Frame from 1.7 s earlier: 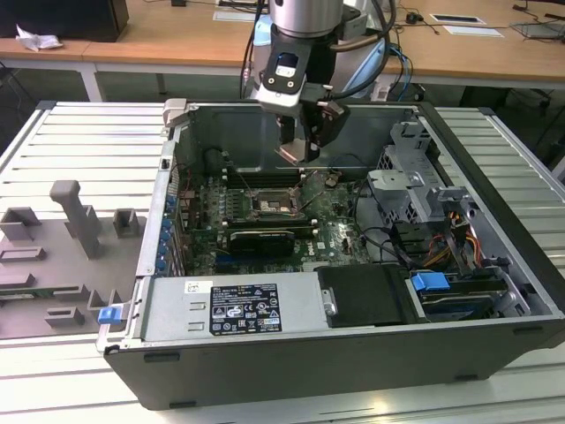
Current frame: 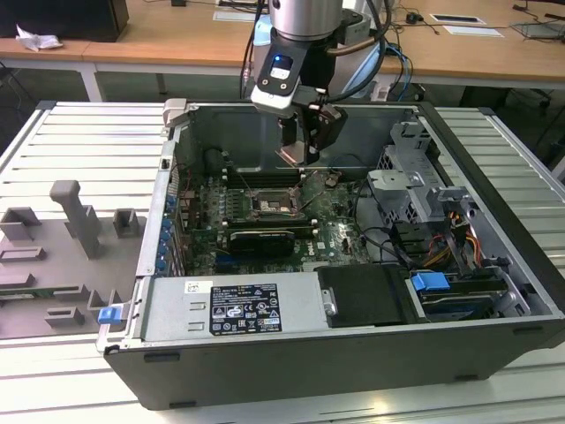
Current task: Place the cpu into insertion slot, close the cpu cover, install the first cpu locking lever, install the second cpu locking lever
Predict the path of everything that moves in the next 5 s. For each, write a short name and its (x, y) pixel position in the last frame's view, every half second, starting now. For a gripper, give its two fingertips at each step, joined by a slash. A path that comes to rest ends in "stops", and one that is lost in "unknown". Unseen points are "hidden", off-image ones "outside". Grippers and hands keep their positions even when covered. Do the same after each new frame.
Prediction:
silver CPU chip: (295, 154) (294, 154) (293, 155) (292, 156) (291, 158) (291, 160) (291, 162) (291, 164) stops
gripper: (309, 166)/(291, 150) (309, 167)/(292, 150) (308, 168)/(292, 151) (305, 169)/(290, 152) (305, 171)/(290, 154) (305, 173)/(290, 156) (304, 175)/(289, 157) (304, 176)/(289, 159) stops

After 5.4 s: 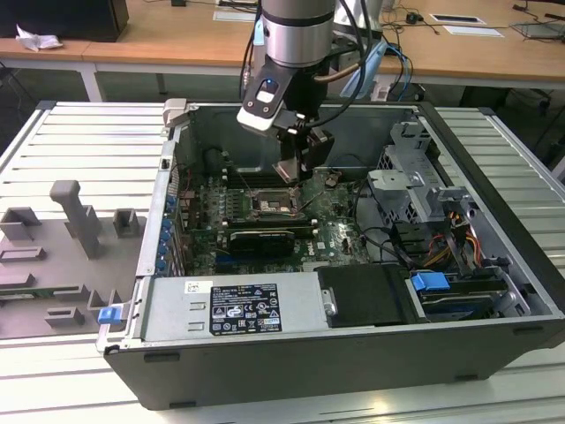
silver CPU chip: (290, 170) (290, 172) (290, 173) (289, 174) (289, 176) (289, 177) (289, 178) (289, 179) stops
gripper: (303, 182)/(289, 164) (303, 184)/(289, 166) (303, 185)/(289, 167) (303, 186)/(289, 169) (302, 188)/(289, 170) (302, 189)/(288, 171) (302, 190)/(288, 172) (302, 191)/(288, 174) stops

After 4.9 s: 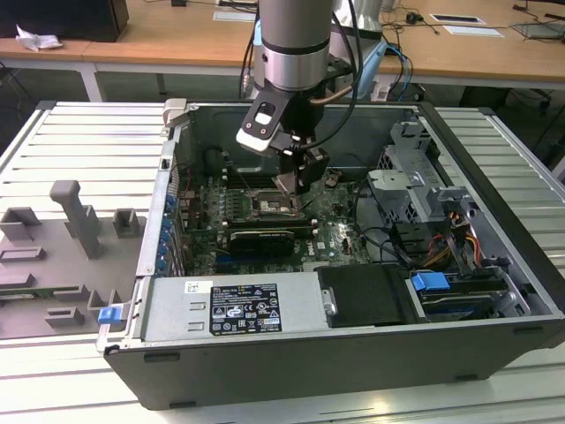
silver CPU chip: (289, 183) (288, 184) (288, 185) (288, 186) (288, 187) (288, 189) (288, 190) (287, 191) (287, 192) (286, 192) (281, 193)
gripper: (301, 195)/(288, 178) (301, 197)/(288, 179) (301, 198)/(288, 180) (301, 199)/(288, 181) (300, 200)/(288, 182) (300, 201)/(288, 183) (300, 202)/(288, 185) (300, 203)/(288, 185) (300, 203)/(288, 185) (299, 204)/(288, 186) (292, 206)/(282, 188)

